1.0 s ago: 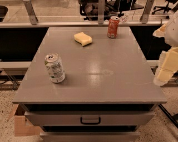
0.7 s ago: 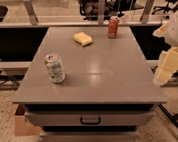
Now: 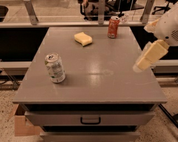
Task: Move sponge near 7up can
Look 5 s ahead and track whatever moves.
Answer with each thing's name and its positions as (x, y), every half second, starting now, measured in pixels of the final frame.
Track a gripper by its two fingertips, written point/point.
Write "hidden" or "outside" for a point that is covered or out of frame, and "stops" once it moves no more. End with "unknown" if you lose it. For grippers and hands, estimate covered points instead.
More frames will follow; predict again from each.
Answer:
robot gripper: (135, 69)/(145, 28) (118, 62)/(138, 29) (109, 57)/(133, 28) (105, 53)/(131, 26) (100, 50)/(128, 24) (95, 50)/(121, 28) (91, 51)/(114, 31) (84, 50)/(107, 31) (79, 48)/(101, 30) (78, 46)/(96, 32) (78, 44)/(92, 34)

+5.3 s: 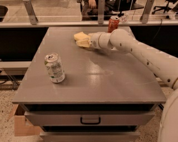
yellow sponge: (83, 39) (85, 39) (88, 40) (90, 43) (89, 54) (84, 61) (80, 67) (76, 74) (78, 74) (79, 74) (80, 74)
robot gripper: (77, 43)/(89, 35) (82, 43)/(91, 35) (86, 44)/(93, 36) (90, 47)/(95, 39) (90, 59)/(93, 48) (86, 66)/(88, 54) (82, 72)/(84, 60) (78, 79)/(80, 66) (78, 84)/(82, 64) (83, 83)/(96, 57) (89, 82)/(109, 50)

